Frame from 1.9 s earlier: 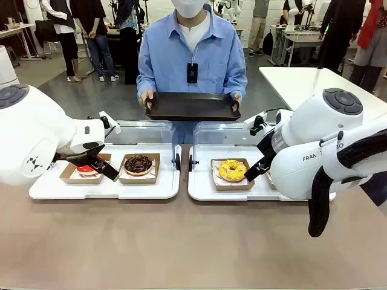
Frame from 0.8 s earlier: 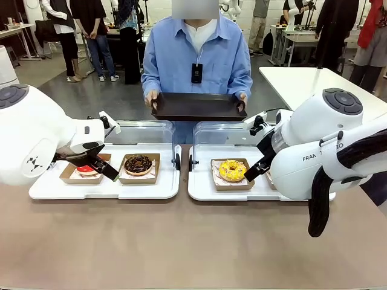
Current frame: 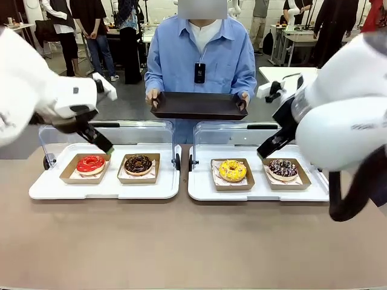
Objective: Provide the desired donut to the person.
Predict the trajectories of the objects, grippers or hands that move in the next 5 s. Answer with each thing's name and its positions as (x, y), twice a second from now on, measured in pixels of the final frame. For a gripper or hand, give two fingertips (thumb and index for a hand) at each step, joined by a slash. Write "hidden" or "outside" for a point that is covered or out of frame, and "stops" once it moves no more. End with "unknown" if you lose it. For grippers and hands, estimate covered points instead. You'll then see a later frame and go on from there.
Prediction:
black serving tray: (199, 106) (196, 106) (194, 105) (194, 104) (193, 102) (194, 102) (193, 100) (195, 96) (200, 94) (201, 91) (195, 91)
hand on the left: (155, 98)/(155, 106) (151, 98)/(151, 106) (149, 97)/(150, 105) (148, 97)/(149, 105) (148, 95)/(150, 104) (149, 94)/(151, 103) (149, 91)/(150, 100) (146, 86)/(146, 98) (124, 70)/(114, 72) (135, 89)/(132, 109) (134, 94)/(131, 114)
hand on the right: (243, 97)/(241, 108) (241, 97)/(239, 108) (239, 96)/(237, 107) (238, 96)/(237, 106) (237, 94)/(236, 104) (236, 93)/(236, 103) (235, 91)/(235, 101) (235, 88)/(236, 99) (238, 86)/(240, 96) (240, 83)/(242, 94) (235, 83)/(238, 93)
robot's left gripper: (111, 155)/(91, 140) (100, 124)/(77, 105) (100, 124)/(77, 106) (63, 91)/(63, 91) outside/(17, 88) outside/(6, 96) outside/(1, 106) outside outside/(2, 114) stops
robot's right gripper: (282, 144)/(259, 158) (306, 116)/(278, 134) (306, 115)/(279, 133) (332, 87)/(323, 88) (377, 82)/outside (379, 102)/outside (385, 109)/outside stops

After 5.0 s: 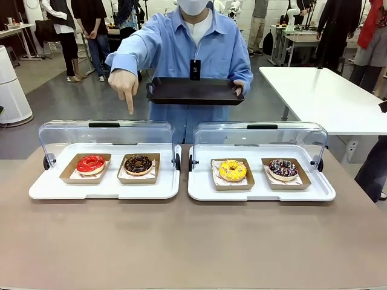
black serving tray: (195, 91) (188, 93) (186, 95) (189, 95) (193, 94) (195, 94) (195, 96) stops
hand on the right: (235, 83)/(238, 93) (227, 85)/(230, 95) (225, 86)/(227, 97) (228, 86)/(230, 97) (233, 85)/(236, 96) stops
robot's left gripper: outside/(2, 114) outside/(2, 114) outside/(8, 111) (42, 127)/(54, 111) (93, 155)/(100, 137) (112, 168)/(118, 147) (111, 168)/(117, 148) (110, 173)/(117, 153) (111, 187)/(119, 168) (116, 188)/(123, 170) (118, 189)/(125, 172)

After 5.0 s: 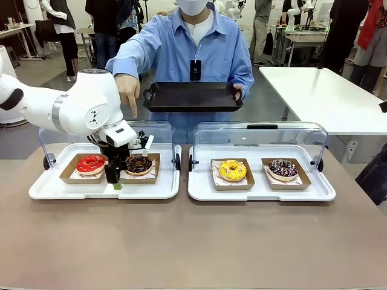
chocolate sprinkle donut in cardboard box: (139, 168) (139, 168) (139, 168) (139, 167) (138, 167) (135, 167) (126, 159) (123, 144) (120, 128) (117, 113) (117, 112)
black serving tray: (193, 97) (193, 96) (193, 96) (194, 96) (194, 95) (194, 95) (195, 96) (192, 97) (189, 98) (187, 100) (185, 103)
hand on the left: (137, 97)/(135, 117) (137, 97)/(135, 117) (137, 97)/(135, 117) (137, 97)/(135, 117) (136, 95)/(134, 115) (136, 94)/(134, 114) (136, 86)/(134, 101) (137, 88)/(133, 100) (138, 89)/(133, 99) (139, 90)/(133, 98) (136, 93)/(130, 101)
robot's left gripper: (118, 189)/(125, 172) (120, 191)/(126, 173) (124, 186)/(125, 185) (125, 185)/(125, 183) (125, 183)/(125, 183) (119, 178)/(119, 178) (104, 171)/(104, 171) (94, 130)/(94, 130) (95, 126)/(95, 125) stops

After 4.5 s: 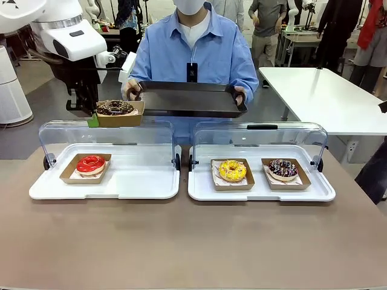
chocolate sprinkle donut in cardboard box: (117, 113) (117, 112) (117, 111) (125, 94) (137, 83) (145, 94) (150, 97) (151, 99) (150, 100) stops
black serving tray: (187, 100) (185, 103) (182, 106) (181, 107) (181, 106) (180, 106) stops
hand on the left: (139, 90)/(133, 98) (136, 93)/(130, 101) (134, 96)/(126, 104) (129, 97)/(125, 106) (125, 97)/(125, 107) (123, 97)/(124, 107) stops
robot's left gripper: (95, 126)/(95, 125) (95, 126)/(95, 125) (95, 126)/(95, 125) (99, 101)/(99, 100) (122, 88)/(122, 88) (127, 100)/(127, 100) (134, 106)/(134, 105) (132, 113)/(138, 101) (132, 111)/(138, 97) (131, 110)/(138, 95) (112, 110)/(123, 94)

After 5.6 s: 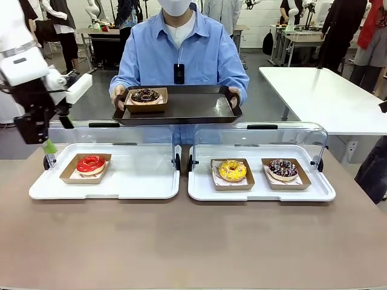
chocolate sprinkle donut in cardboard box: (146, 99) (152, 94) (160, 95) (162, 98) (162, 98) (162, 98) (161, 98) (159, 97) (161, 95) (162, 95) (158, 96)
black serving tray: (177, 105) (183, 99) (187, 99) (187, 103) (186, 103) (186, 102) (185, 101) (184, 101) (184, 99) (186, 99) (183, 100)
hand on the left: (120, 94)/(122, 108) (125, 89)/(129, 102) (135, 91)/(138, 101) (139, 94)/(141, 105) (140, 94)/(142, 104) (141, 94)/(142, 104) (140, 95)/(141, 104) (139, 95)/(140, 103) (140, 92)/(141, 101) (143, 92)/(143, 102) (137, 93)/(139, 102)
hand on the right: (230, 89)/(233, 105) (232, 85)/(236, 99) (231, 88)/(235, 99) (229, 92)/(232, 104) (228, 92)/(231, 104) (228, 92)/(231, 103) (227, 91)/(230, 102) (262, 79)/(262, 71) (304, 73)/(318, 69) (291, 100)/(303, 121) (287, 100)/(298, 121)
robot's left gripper: (55, 151)/(72, 129) (44, 157)/(62, 134) (46, 157)/(64, 134) (44, 153)/(62, 130) (23, 134)/(39, 110) outside/(8, 129) outside stops

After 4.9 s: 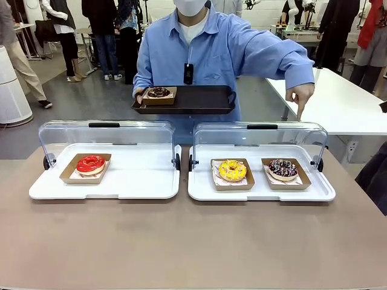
chocolate sprinkle donut in cardboard box: (159, 95) (154, 97) (151, 97) (153, 97) (158, 97) (160, 97) stops
hand on the left: (138, 92)/(140, 101) (133, 94)/(134, 103) (130, 95)/(131, 104) (132, 95)/(133, 104) (137, 94)/(138, 104) (140, 94)/(140, 104) stops
hand on the right: (288, 100)/(299, 121) (285, 100)/(295, 120) (283, 99)/(293, 118) (285, 98)/(294, 117) (289, 97)/(298, 116) (289, 96)/(298, 116) (287, 95)/(295, 114) (286, 94)/(294, 113) (286, 94)/(295, 114) stops
robot's right gripper: (382, 109)/outside (382, 109)/outside (382, 109)/outside (382, 109)/outside (382, 109)/outside (382, 109)/outside (365, 102)/(376, 110) (326, 116)/(332, 127) (306, 141)/(310, 155) (307, 141)/(310, 155) (307, 140)/(312, 157)

